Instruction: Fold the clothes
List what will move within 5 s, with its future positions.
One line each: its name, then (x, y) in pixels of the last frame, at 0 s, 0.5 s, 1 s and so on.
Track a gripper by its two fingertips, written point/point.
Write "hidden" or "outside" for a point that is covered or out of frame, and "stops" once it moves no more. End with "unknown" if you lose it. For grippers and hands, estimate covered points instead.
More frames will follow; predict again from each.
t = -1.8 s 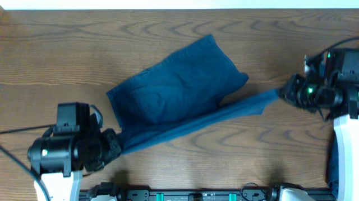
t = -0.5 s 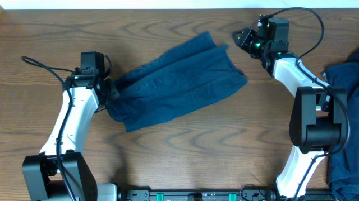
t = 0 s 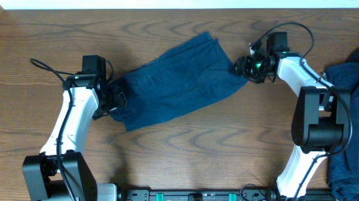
dark blue shorts: (178, 83) (186, 91) (189, 94) (190, 101) (191, 103) (191, 103) (192, 104) (193, 105) (193, 105) (193, 105) (190, 107)
robot's left gripper: (104, 109)/(123, 101) (112, 121)/(130, 114) (133, 129)/(134, 129) (113, 126)/(113, 125) (112, 121)/(117, 118) (135, 102)/(136, 102) (135, 107)/(136, 107) (117, 93)/(128, 91) (113, 109)/(133, 102) (121, 113)/(139, 106) (142, 108)/(147, 104)
robot's right gripper: (230, 72)/(240, 76) (245, 104)/(251, 106) (251, 108)/(251, 108) (253, 117)/(263, 118) (252, 82)/(258, 84) (237, 72)/(239, 72) (247, 79)/(247, 79) (256, 97)/(263, 99) (245, 94)/(245, 95) (233, 110)/(233, 110) (233, 110)/(233, 110)

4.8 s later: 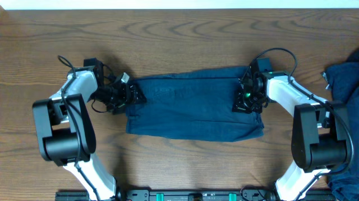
dark blue shorts: (193, 105) (185, 109) (174, 107) (165, 100) (169, 103) (173, 109) (179, 113) (185, 115) (189, 113) (197, 110) (202, 112)
robot's left gripper: (133, 108)/(146, 102) (144, 114)/(145, 114) (115, 84)/(115, 84) (129, 82)/(130, 82) (127, 84)/(128, 83) (142, 74)/(142, 74) (154, 89)/(155, 88) (166, 91)/(167, 91) (172, 94)/(173, 94) (186, 90)/(187, 90) (213, 104)/(215, 104)
robot's right gripper: (233, 110)/(233, 110) (233, 111)/(233, 111) (246, 98)/(246, 98) (231, 93)/(231, 93) (168, 116)/(168, 116) (156, 138)/(156, 138) (184, 111)/(184, 111) (178, 98)/(178, 98) (172, 100)/(172, 100) (237, 89)/(237, 89) (244, 97)/(244, 97)

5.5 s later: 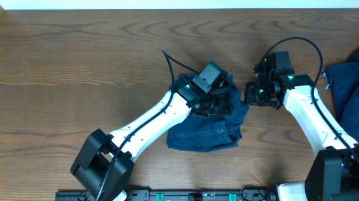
dark blue shorts: (206, 113) (206, 113) (206, 113) (207, 110) (210, 105) (214, 104) (220, 112) (231, 119) (237, 123) stops
robot's left gripper: (220, 108)/(234, 107) (190, 109)/(200, 108) (192, 130)/(205, 134) (200, 149)/(203, 150) (199, 151)/(201, 152) (188, 140)/(198, 143) (176, 116)/(190, 118) (206, 102)/(206, 102) (197, 108)/(198, 108) (184, 92)/(185, 92) (212, 106)/(213, 107)
robot's right gripper: (246, 98)/(247, 98) (235, 107)/(243, 107) (223, 106)/(229, 106) (224, 104)/(229, 104) (232, 80)/(240, 82) (229, 115)/(234, 116) (246, 129)/(246, 129) (252, 134)/(252, 134) (260, 139)/(262, 139) (254, 131)/(268, 134) (262, 122)/(262, 122)

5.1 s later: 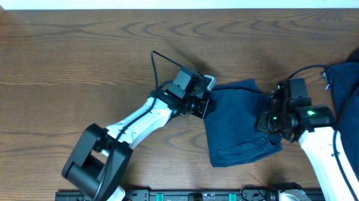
dark blue shorts: (238, 124) (242, 125) (247, 125) (246, 124) (238, 121) (225, 117) (215, 113) (216, 114) (215, 124) (215, 127) (216, 118)
robot's left gripper: (214, 106)/(216, 107) (207, 113)/(208, 113) (225, 107)/(226, 107) (223, 120)/(224, 120) (170, 88)/(170, 88) (169, 83)/(172, 83) (172, 95)/(177, 95) (205, 123)/(209, 125) (204, 159)/(206, 159) (202, 156)/(205, 157) (202, 155)/(204, 156)
robot's right gripper: (258, 125)/(258, 125) (267, 145)/(267, 145) (267, 145)/(267, 145) (266, 145)/(267, 146) (247, 128)/(251, 129) (236, 116)/(236, 116) (203, 106)/(203, 106) (236, 108)/(236, 108) (248, 106)/(248, 106) (230, 111)/(230, 111) (215, 106)/(215, 106)

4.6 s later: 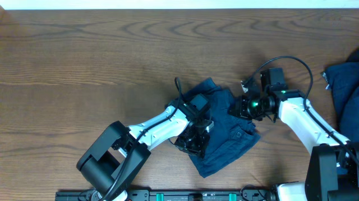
dark blue shorts: (215, 127) (216, 116) (217, 105) (220, 105) (217, 108) (200, 118) (199, 116) (199, 119) (200, 122) (200, 123) (203, 118)
robot's left gripper: (202, 156)/(205, 156) (202, 155)/(204, 156) (200, 157)/(202, 158) (189, 129)/(199, 132) (197, 129)/(197, 129) (193, 138)/(194, 138) (183, 149)/(184, 149) (172, 125)/(172, 125) (158, 100)/(159, 99) (171, 137)/(174, 137) (164, 104)/(166, 103)
robot's right gripper: (228, 112)/(228, 112) (213, 107)/(213, 107) (220, 85)/(220, 85) (236, 101)/(237, 101) (238, 118)/(238, 118) (215, 132)/(215, 132) (213, 91)/(213, 91) (215, 105)/(215, 105) (219, 123)/(219, 123) (217, 102)/(220, 101) (221, 114)/(222, 114)

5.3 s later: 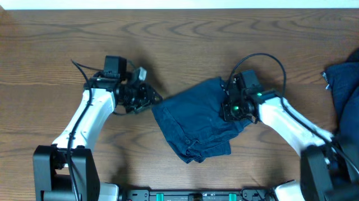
dark blue shorts: (200, 119) (200, 119) (202, 121) (199, 106) (196, 91) (137, 64) (113, 65) (107, 63) (104, 60) stops
robot's left gripper: (154, 103)/(162, 99) (147, 136)/(162, 128) (174, 135)/(187, 126) (186, 131)/(187, 130) (194, 104)/(194, 104) (128, 53)/(129, 53) (103, 85)/(104, 85) (100, 77)/(102, 66) (98, 97)/(108, 80) (84, 107)/(116, 105) (83, 121)/(115, 117)
robot's right gripper: (219, 114)/(222, 114) (214, 122)/(215, 122) (210, 123)/(212, 123) (210, 123)/(211, 123) (226, 109)/(227, 109) (237, 98)/(239, 98) (238, 101)/(240, 101) (240, 101)/(241, 101) (241, 106)/(241, 106) (247, 88)/(252, 87) (244, 104)/(271, 95)

